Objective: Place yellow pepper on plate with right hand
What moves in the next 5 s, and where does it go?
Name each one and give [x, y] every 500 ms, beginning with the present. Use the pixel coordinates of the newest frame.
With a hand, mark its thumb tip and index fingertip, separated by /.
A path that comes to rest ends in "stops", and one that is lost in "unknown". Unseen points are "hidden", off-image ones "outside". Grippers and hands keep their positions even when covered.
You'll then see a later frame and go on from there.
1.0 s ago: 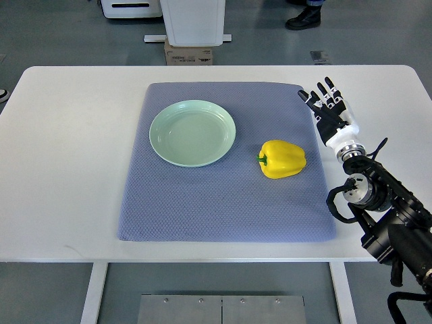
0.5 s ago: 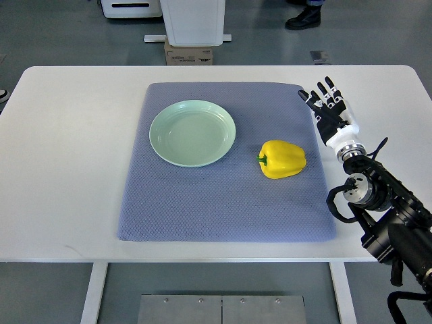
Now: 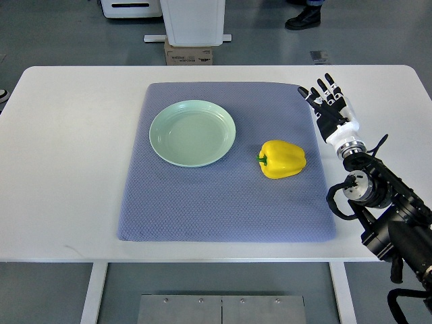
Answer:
five-fingered robot hand: [299, 88]/[327, 74] [305, 88]/[333, 73] [305, 92]/[333, 75] [306, 97]/[334, 76] [298, 108]/[319, 72] [285, 130]/[292, 76] [279, 154]/[267, 93] [281, 174]/[260, 114] [284, 179]/[262, 123] [282, 174]/[263, 137] [277, 170]/[261, 135]

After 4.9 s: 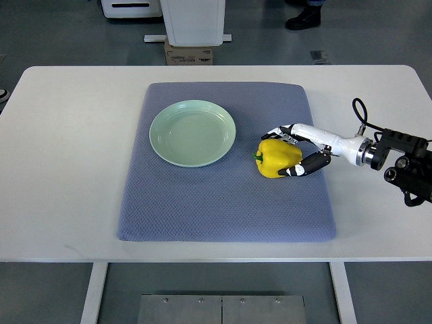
yellow bell pepper: [279, 158] [271, 145] [245, 133] [210, 137] [189, 134] [203, 127] [205, 129] [206, 131] [208, 133] stops
five-fingered robot hand: [278, 173]/[262, 138] [270, 160]/[254, 124] [244, 148]/[227, 113] [208, 152]/[192, 117] [183, 148]/[173, 114] [197, 140]/[191, 106] [197, 142]/[192, 109] [198, 144]/[193, 111] [198, 149]/[193, 102] [200, 140]/[204, 88] [233, 108]/[252, 67]

